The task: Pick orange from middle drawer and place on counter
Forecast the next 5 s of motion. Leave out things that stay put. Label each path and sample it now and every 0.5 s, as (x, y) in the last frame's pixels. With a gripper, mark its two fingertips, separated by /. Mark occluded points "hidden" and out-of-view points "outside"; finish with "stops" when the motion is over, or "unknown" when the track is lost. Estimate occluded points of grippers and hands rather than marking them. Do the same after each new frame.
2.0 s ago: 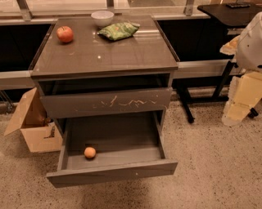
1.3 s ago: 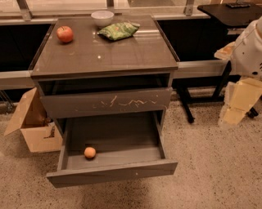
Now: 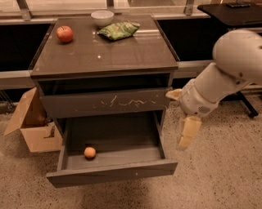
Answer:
white robot gripper with yellow fingers: (166, 95)/(181, 149) (147, 108)/(163, 156) (131, 118)/(146, 162) (123, 124)/(135, 165) (121, 125)/(134, 165) (115, 123)/(124, 161) (108, 121)/(114, 156) (104, 122)/(106, 157) (101, 123)/(103, 158) (93, 126)/(94, 160) (89, 129)/(91, 163)

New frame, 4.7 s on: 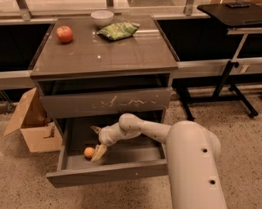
small orange: (90, 153) (90, 153) (91, 152) (92, 150) (93, 149) (99, 140) (99, 137) (95, 133) (90, 129) (85, 124) (79, 108)
white robot gripper with yellow fingers: (91, 127)/(93, 161) (88, 130)/(90, 164) (87, 134)/(89, 162) (88, 138)/(89, 159) (88, 143)/(88, 155) (94, 133)/(94, 147) (93, 130)/(94, 143) (88, 127)/(90, 141) (81, 122)/(85, 137) (75, 118)/(80, 133) (68, 102)/(74, 118)

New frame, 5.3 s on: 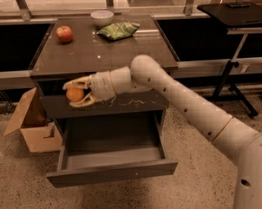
small orange: (75, 93) (72, 75) (72, 67) (79, 54) (88, 44) (87, 42) (84, 35) (83, 36) (83, 37) (82, 38) (81, 41)
white robot gripper with yellow fingers: (63, 87)/(70, 104) (60, 68)/(68, 86) (60, 59)/(66, 78) (68, 44)/(72, 64) (79, 34)/(80, 53) (78, 32)/(78, 51) (75, 26)/(76, 44) (75, 27)/(75, 44) (76, 28)/(74, 44) (76, 30)/(73, 44) (77, 33)/(73, 46)

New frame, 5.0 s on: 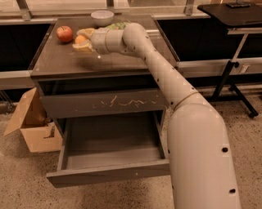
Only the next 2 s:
small orange: (81, 41) (84, 43) (85, 45) (86, 48) (86, 51)
white robot gripper with yellow fingers: (77, 33)/(73, 46) (80, 35)/(75, 47) (81, 37)/(76, 49) (84, 38)/(77, 53) (89, 35)/(76, 61)

